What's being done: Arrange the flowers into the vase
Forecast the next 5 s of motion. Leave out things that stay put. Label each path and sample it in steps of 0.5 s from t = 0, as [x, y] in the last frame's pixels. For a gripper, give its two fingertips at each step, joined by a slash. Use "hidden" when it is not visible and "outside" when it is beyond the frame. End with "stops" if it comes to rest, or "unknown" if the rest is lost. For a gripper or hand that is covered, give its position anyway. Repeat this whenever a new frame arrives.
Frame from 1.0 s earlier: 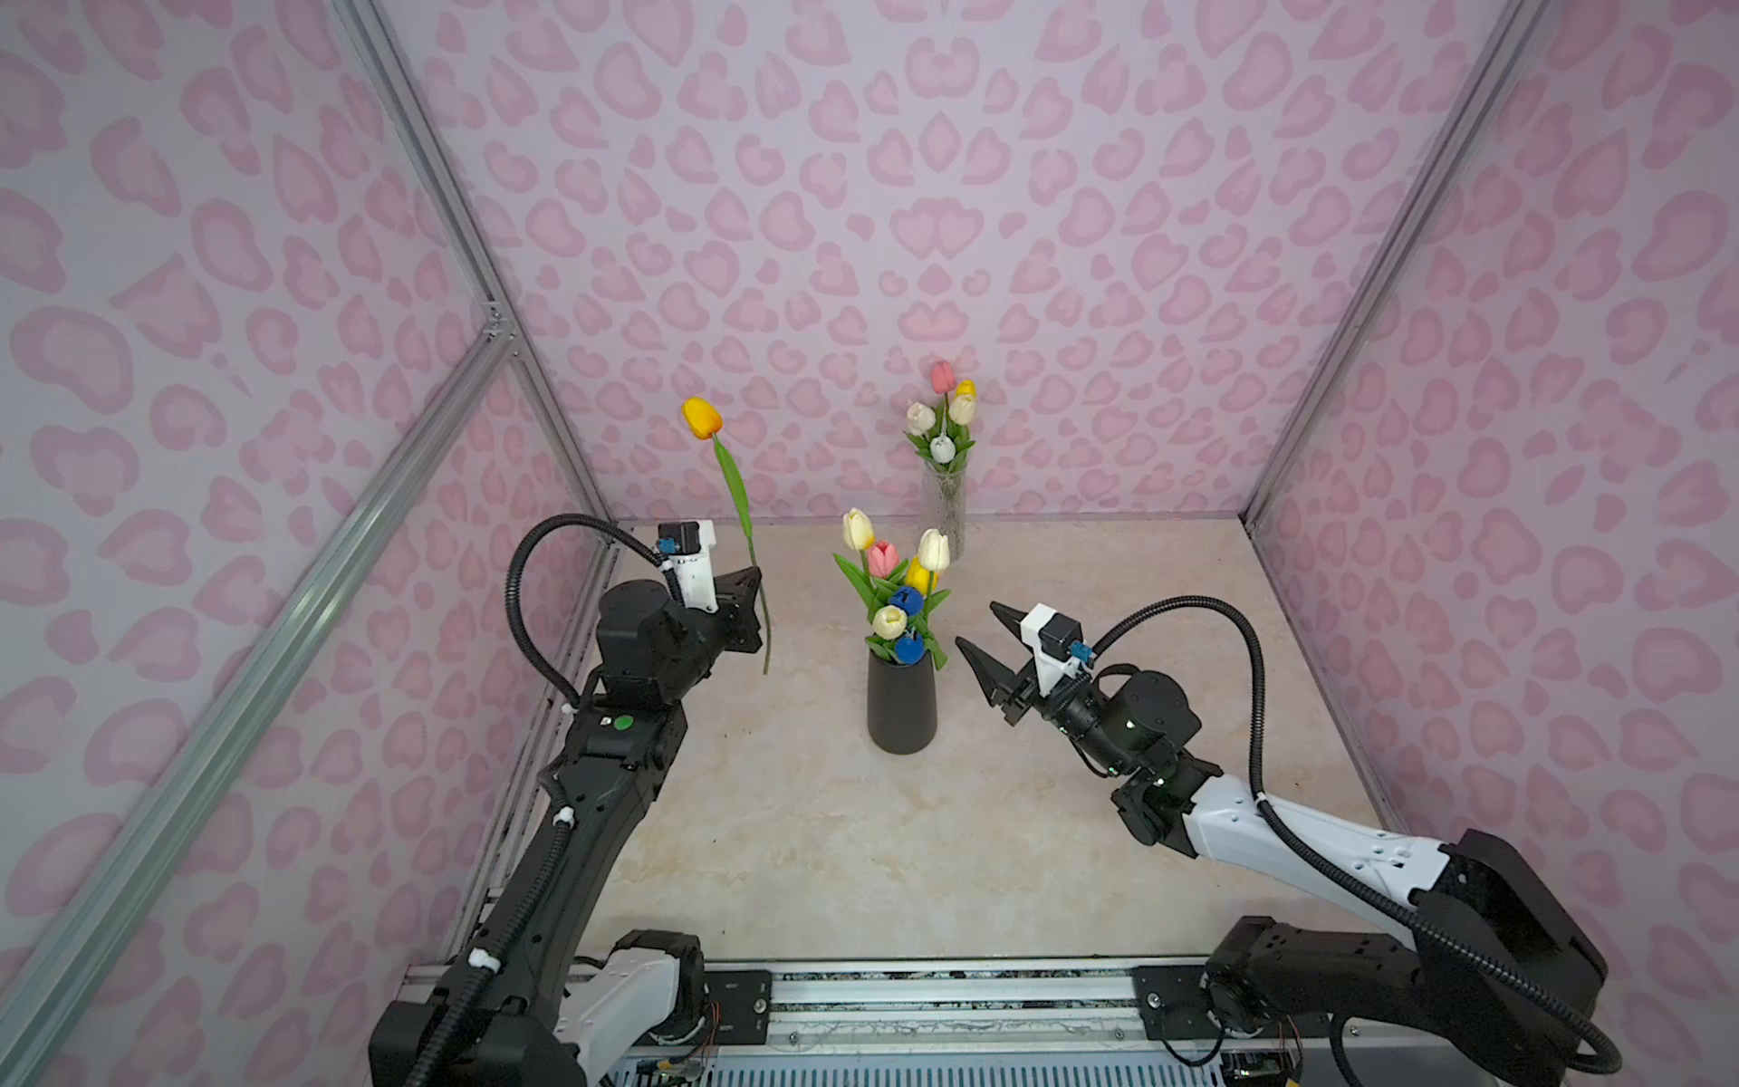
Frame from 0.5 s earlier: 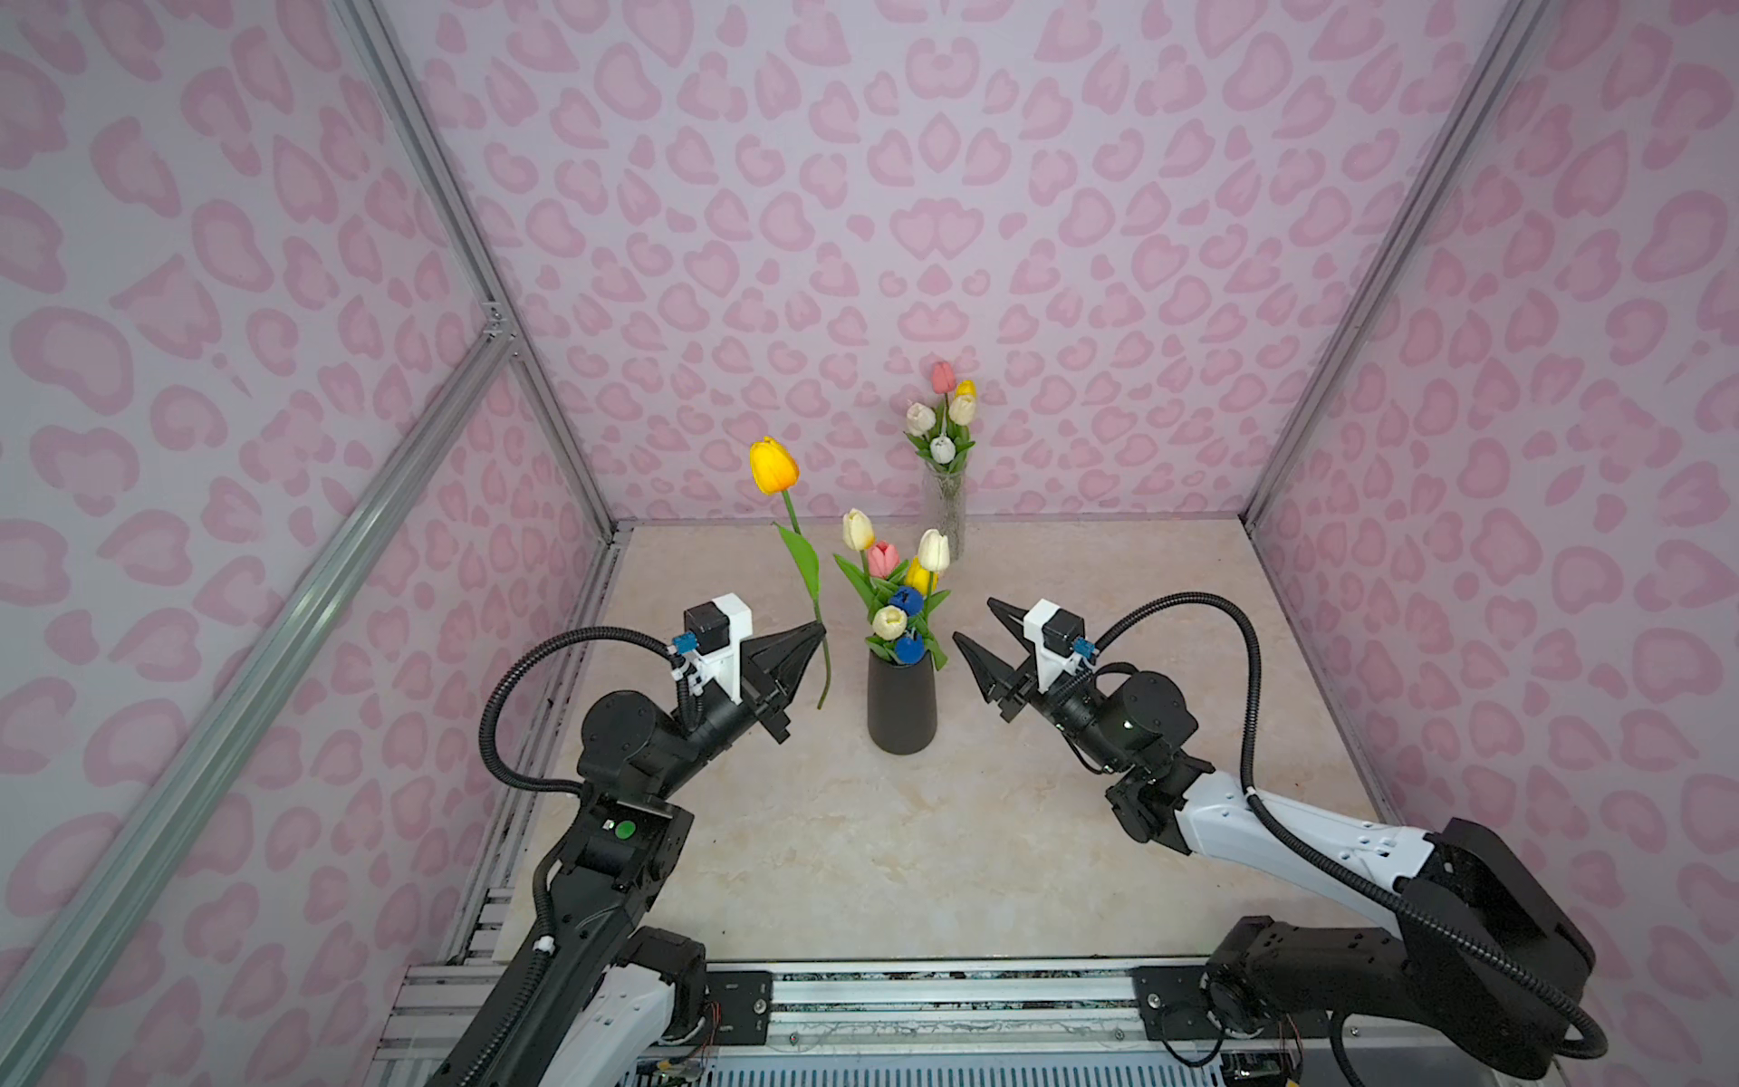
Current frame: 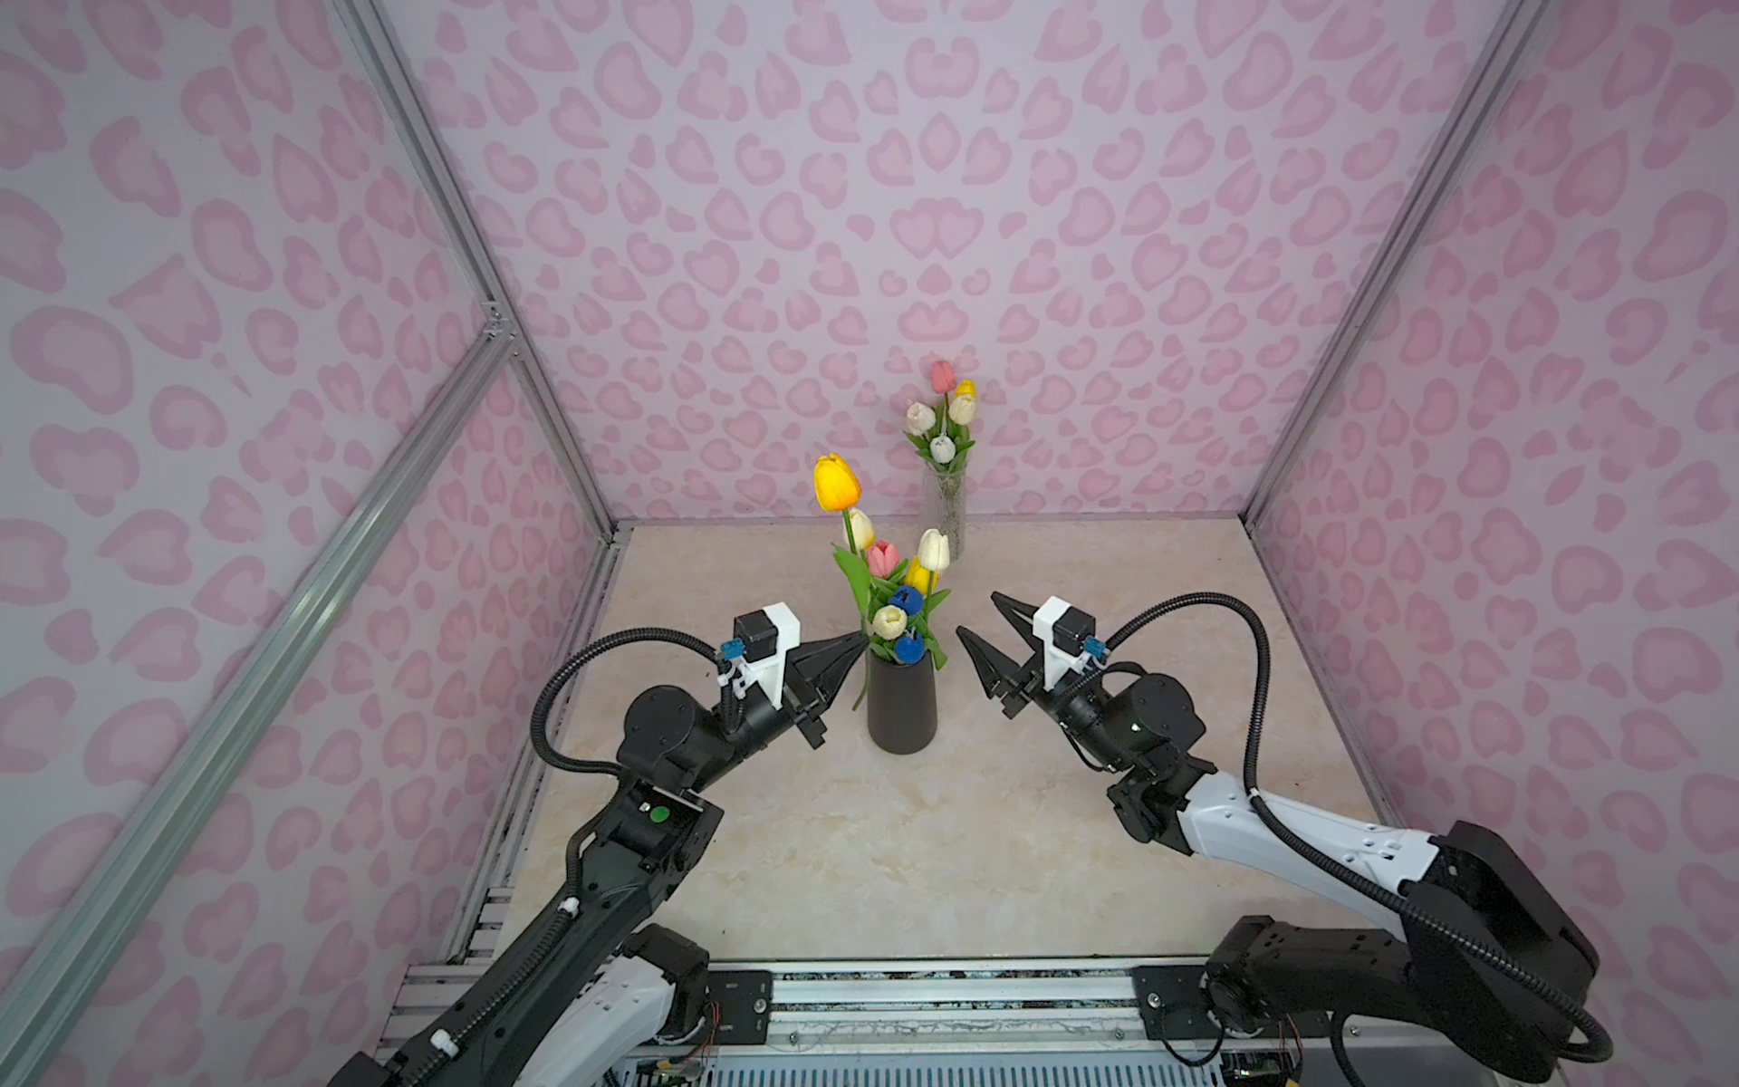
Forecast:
yellow tulip: [851, 560] [865, 536] [863, 528] [842, 528] [817, 520] [820, 528] [841, 545] [858, 571] [857, 615] stops
robot's left gripper: [864, 636]/[866, 637] [883, 599]/[885, 601] [885, 583]/[886, 585] [861, 579]/[862, 581] [854, 570]/[855, 571] [858, 586]/[859, 588] [863, 601]/[864, 602] [874, 627]/[876, 628] [849, 636]/[865, 648] [827, 648]/[853, 666] [853, 666]/[904, 713]
robot's right gripper: [959, 628]/[992, 597] [968, 631]/[1001, 600] [975, 632]/[1009, 600] [968, 634]/[1001, 602] [959, 638]/[992, 605] [956, 638]/[989, 603] [951, 638]/[983, 604] [949, 640]/[981, 605] [947, 641]/[980, 606] [961, 644]/[994, 613] [955, 669]/[988, 637]

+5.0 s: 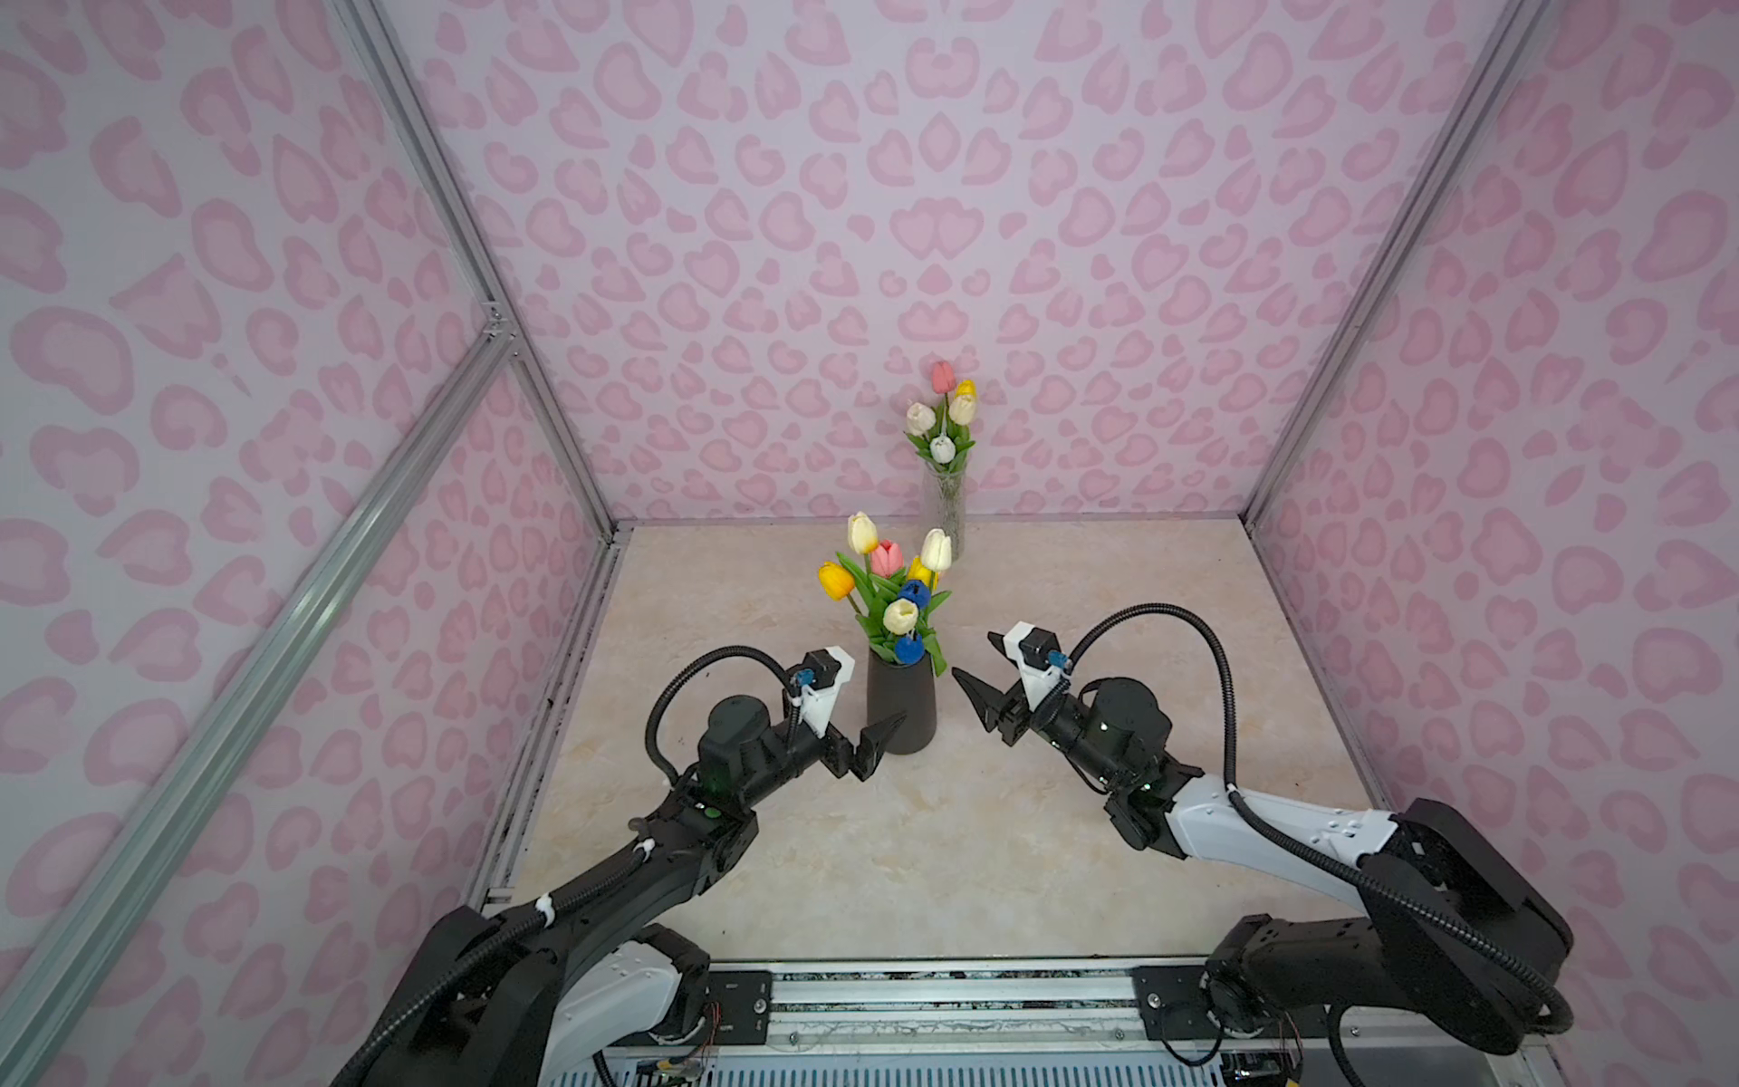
yellow tulip: [861, 620] [861, 617] [850, 565] [839, 513] [830, 472] [824, 460] [814, 465] stops
dark grey vase: [902, 696] [902, 696] [886, 644] [870, 592] [860, 545] [852, 533] stops
mixed bouquet with blue flowers: [899, 590] [899, 590] [886, 538] [872, 486] [862, 442] [855, 431] [837, 436] stops
robot's left gripper: [853, 666]/[904, 713] [881, 631]/[931, 673] [895, 627]/[934, 663] [869, 554]/[908, 588] [868, 468]/[903, 498] [851, 470]/[887, 496] [835, 474]/[874, 500] [815, 483]/[864, 512] [731, 552]/[799, 572] [613, 684]/[687, 660] [673, 678]/[745, 676]
robot's right gripper: [955, 669]/[988, 637] [951, 665]/[989, 627] [958, 676]/[998, 634] [965, 670]/[1006, 628] [990, 672]/[1034, 630] [999, 675]/[1044, 634] [996, 673]/[1042, 633] [1001, 677]/[1047, 637] [1030, 660]/[1102, 625] [1152, 659]/[1232, 669] [1141, 680]/[1217, 684]

